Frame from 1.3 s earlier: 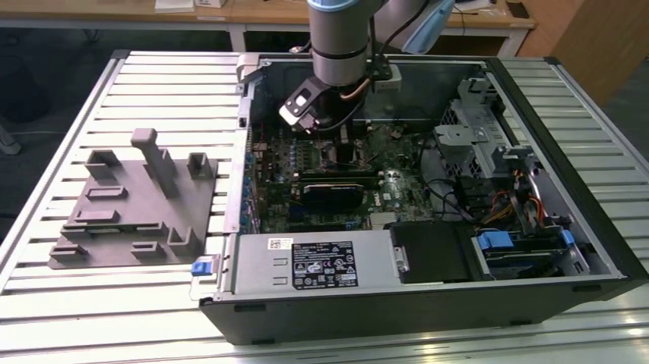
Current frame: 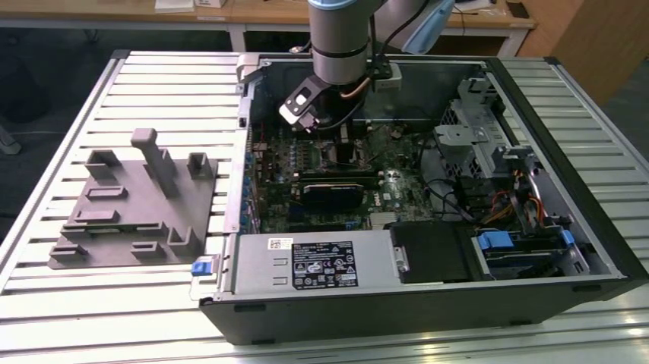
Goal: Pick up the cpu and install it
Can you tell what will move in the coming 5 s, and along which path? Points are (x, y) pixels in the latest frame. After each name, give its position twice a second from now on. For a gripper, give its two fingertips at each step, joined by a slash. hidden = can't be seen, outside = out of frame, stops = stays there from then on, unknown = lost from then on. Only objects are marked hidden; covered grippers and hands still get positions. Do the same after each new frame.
gripper: (343, 168)/(340, 151) (343, 168)/(340, 151) (343, 168)/(340, 150) (342, 168)/(340, 150) (342, 168)/(340, 151) (342, 168)/(340, 151) (343, 169)/(340, 149) (343, 168)/(340, 148) (343, 164)/(341, 144) (344, 160)/(341, 140) (344, 156)/(342, 135)

